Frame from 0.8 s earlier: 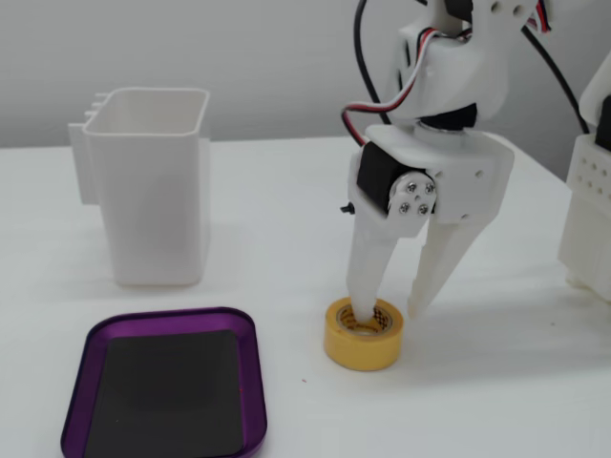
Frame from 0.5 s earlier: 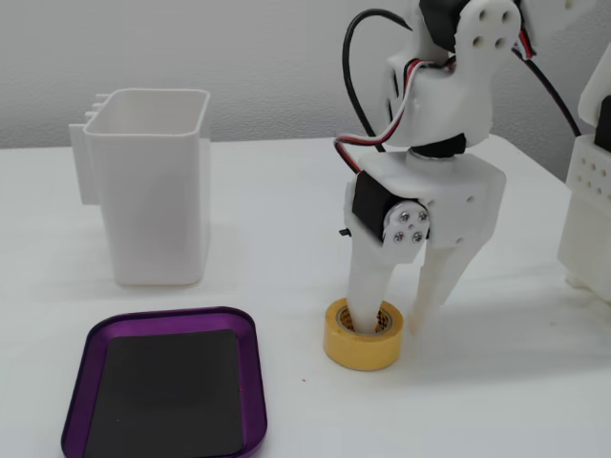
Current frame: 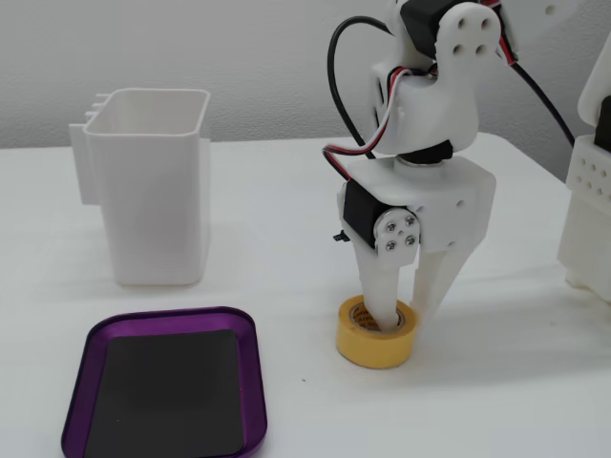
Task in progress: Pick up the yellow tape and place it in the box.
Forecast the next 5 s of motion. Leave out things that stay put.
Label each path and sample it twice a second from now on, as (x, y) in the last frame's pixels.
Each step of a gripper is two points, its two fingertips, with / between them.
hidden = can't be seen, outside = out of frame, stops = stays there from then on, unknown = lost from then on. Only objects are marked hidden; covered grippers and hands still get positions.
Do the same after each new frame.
yellow tape roll: (376, 332) (274, 324) (183, 330) (142, 382) stops
white robot gripper: (390, 339)/(415, 336) (290, 332)/(316, 336) (206, 327)/(237, 335) (210, 290)/(257, 298) (316, 148)/(360, 170) (379, 225)/(412, 244) (390, 268)/(416, 286) (401, 279)/(419, 294) (409, 283)/(419, 294) stops

